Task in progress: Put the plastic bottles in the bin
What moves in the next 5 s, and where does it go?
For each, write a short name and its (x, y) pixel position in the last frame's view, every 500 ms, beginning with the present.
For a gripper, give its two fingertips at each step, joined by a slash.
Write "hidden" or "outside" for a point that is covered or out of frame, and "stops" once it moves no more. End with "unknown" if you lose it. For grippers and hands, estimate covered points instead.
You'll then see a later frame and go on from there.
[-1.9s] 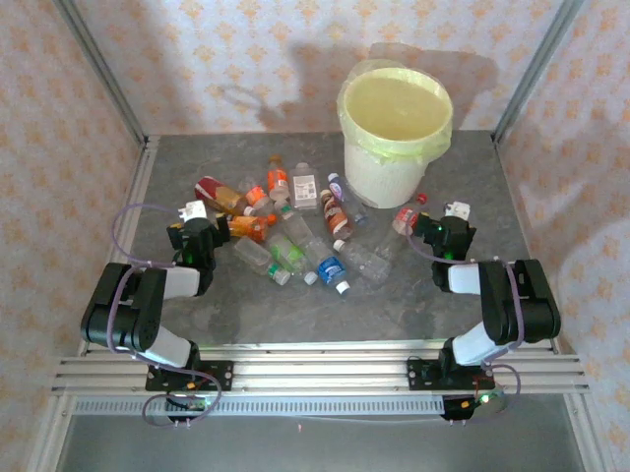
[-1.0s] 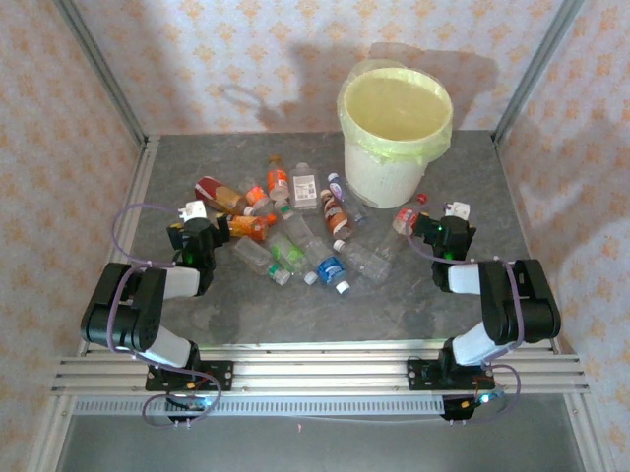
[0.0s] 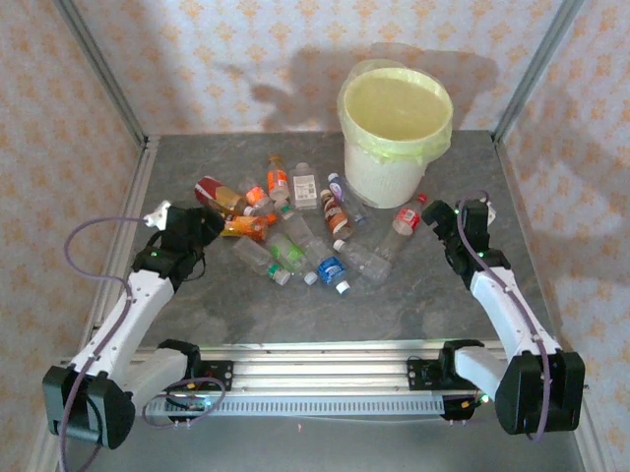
clear bottle with green neck band: (261, 260) (261, 260) (259, 259) (255, 259) (268, 246) (305, 232) (330, 224) (334, 225) (354, 197) (392, 129) (409, 94)
robot's left gripper: (183, 243)/(210, 217) (219, 266)/(243, 240) (230, 262)/(255, 239) (232, 265)/(248, 251) (251, 227)/(268, 217) (318, 203)/(333, 197) (327, 205)/(343, 199) (324, 205)/(344, 199) (280, 197)/(312, 184) (206, 233)/(236, 209) (197, 242)/(226, 217)
robot's right gripper: (434, 210)/(459, 235) (434, 214)/(458, 239) (438, 217)/(465, 241) (432, 220)/(459, 242) (385, 213)/(406, 223) (338, 228)/(355, 226) (322, 231)/(339, 225) (326, 228)/(339, 223) (339, 216)/(354, 211) (390, 113)/(408, 116) (384, 89)/(401, 94)

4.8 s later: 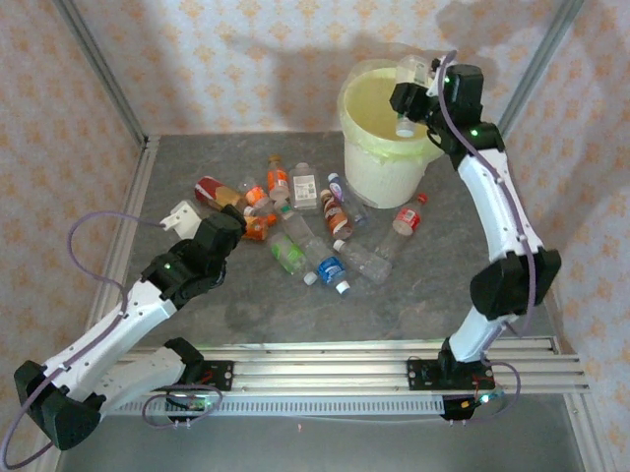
robot's left gripper: (198, 238)/(228, 212) (195, 247)/(225, 222) (197, 248)/(226, 223) (202, 249)/(231, 225) (207, 249)/(236, 226) (213, 248)/(242, 224) (195, 248)/(219, 220) (224, 251)/(244, 222) (256, 253)/(280, 231) (262, 255)/(283, 237) (266, 258)/(282, 246)
robot's right gripper: (396, 92)/(414, 98) (374, 95)/(389, 98) (356, 110)/(373, 116) (353, 106)/(374, 116) (372, 90)/(400, 99) (387, 148)/(418, 152) (387, 166)/(413, 170) (385, 165)/(411, 168) (383, 167)/(409, 170) stops

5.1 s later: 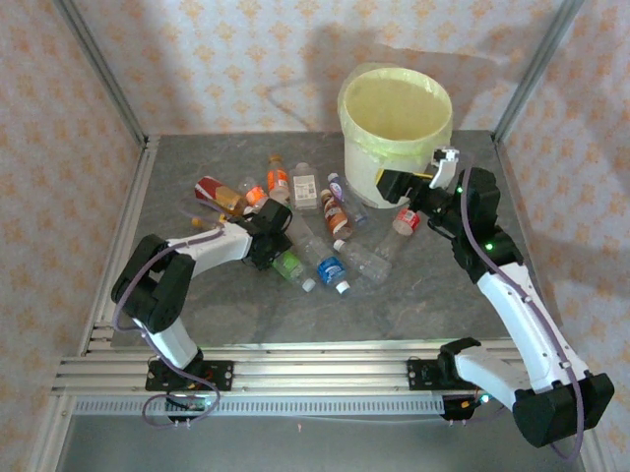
bottle with lime green label: (287, 265) (281, 246) (270, 224) (276, 218) (278, 216) (322, 164) (366, 112) (400, 73) (396, 91) (396, 105) hidden
robot's left gripper: (266, 257)/(282, 245) (260, 233)/(277, 222) (251, 208)/(267, 198) (259, 202)/(274, 192) (259, 200)/(276, 189) (244, 202)/(270, 183) (216, 224)/(244, 200) (217, 233)/(245, 208) (221, 236)/(249, 212) (230, 244)/(257, 220) (236, 245)/(263, 222)
robot's right gripper: (380, 172)/(406, 175) (329, 206)/(353, 198) (286, 227)/(310, 214) (263, 236)/(283, 224) (267, 230)/(281, 224) (296, 212)/(312, 205) (362, 126)/(382, 123) (387, 72)/(407, 75) (381, 106)/(400, 110) (378, 109)/(404, 114) (385, 90)/(416, 95)

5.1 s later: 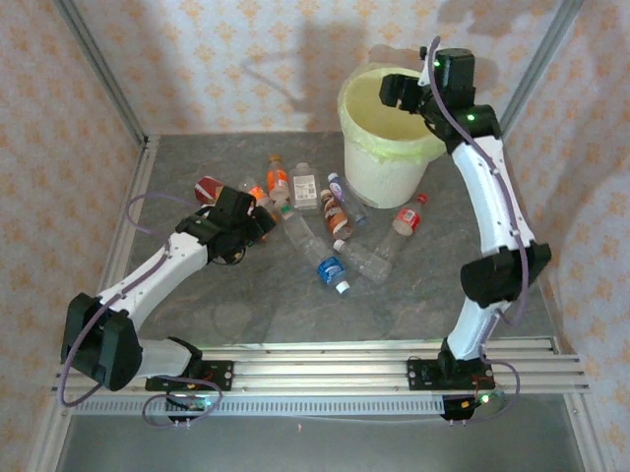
unlabelled clear bottle with white cap: (363, 261) (363, 261) (363, 261) (360, 258) (356, 255) (355, 233) (355, 206) (373, 137) hidden hidden hidden
robot's left gripper: (239, 246)/(266, 223) (247, 241)/(273, 218) (248, 239)/(273, 215) (245, 241)/(271, 217) (245, 242)/(270, 219) (245, 242)/(271, 219) (243, 245)/(269, 222) (245, 243)/(271, 220) (259, 242)/(285, 219) (275, 241)/(302, 221) (274, 246)/(302, 227)
robot's right gripper: (387, 86)/(419, 90) (369, 195)/(399, 181) (357, 263)/(372, 242) (355, 267)/(364, 249) (353, 271)/(363, 252) (358, 259)/(367, 243) (350, 230)/(361, 214) (362, 147)/(379, 138) (399, 97)/(419, 98) (422, 99)/(443, 98) (422, 100)/(447, 97)

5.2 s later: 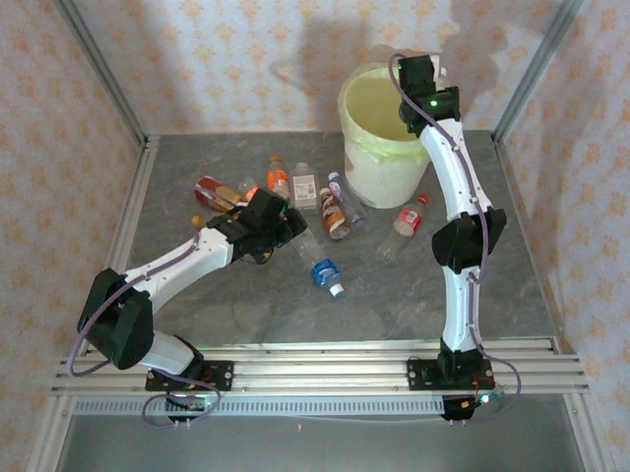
bottle with blue label: (321, 266) (321, 266) (321, 266) (321, 266) (321, 266) (321, 266) (318, 270) (320, 267) (328, 258) (358, 187) (388, 117)
robot's left gripper: (270, 245)/(299, 225) (268, 246)/(297, 226) (275, 248)/(303, 229) (279, 247)/(308, 228) (270, 244)/(299, 224) (267, 244)/(296, 223) (264, 249)/(293, 228) (265, 250)/(294, 229) (265, 245)/(295, 225) (256, 240)/(284, 219) (273, 239)/(302, 220)
robot's right gripper: (422, 102)/(450, 98) (422, 104)/(457, 101) (418, 132)/(456, 135) (379, 204)/(411, 202) (324, 249)/(353, 240) (297, 278)/(326, 260) (302, 280)/(327, 263) (310, 273)/(328, 263) (318, 261)/(336, 250) (358, 178)/(381, 175) (383, 102)/(407, 104)

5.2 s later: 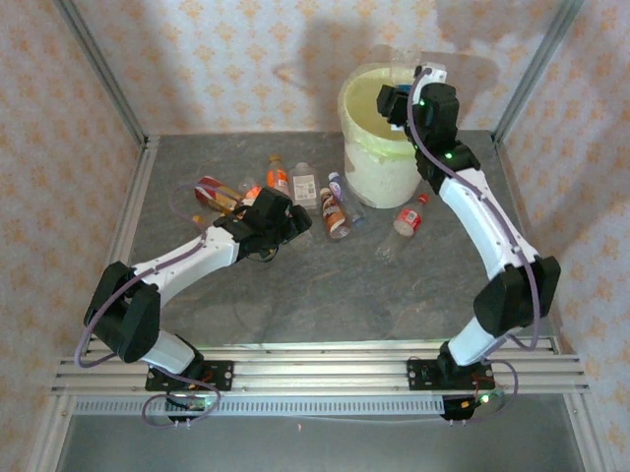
clear bottle with green neck band: (293, 226) (293, 226) (293, 226) hidden hidden hidden (293, 213) (318, 189) (340, 171) (346, 175) (349, 177)
robot's left gripper: (275, 240)/(304, 221) (277, 240)/(305, 221) (278, 240)/(307, 223) (284, 240)/(316, 228) (283, 243)/(313, 234) (293, 246)/(312, 242) (289, 229)/(309, 227) (317, 204)/(335, 210) (337, 193)/(353, 202) (341, 197)/(356, 206) (343, 199)/(358, 208)
robot's right gripper: (387, 88)/(409, 92) (385, 87)/(407, 93) (386, 100)/(416, 104) (393, 95)/(431, 102) (411, 136)/(451, 143) (419, 151)/(460, 159) (413, 153)/(452, 162) (367, 159)/(392, 169) (342, 174)/(360, 181) (340, 167)/(356, 175) (339, 171)/(350, 176)

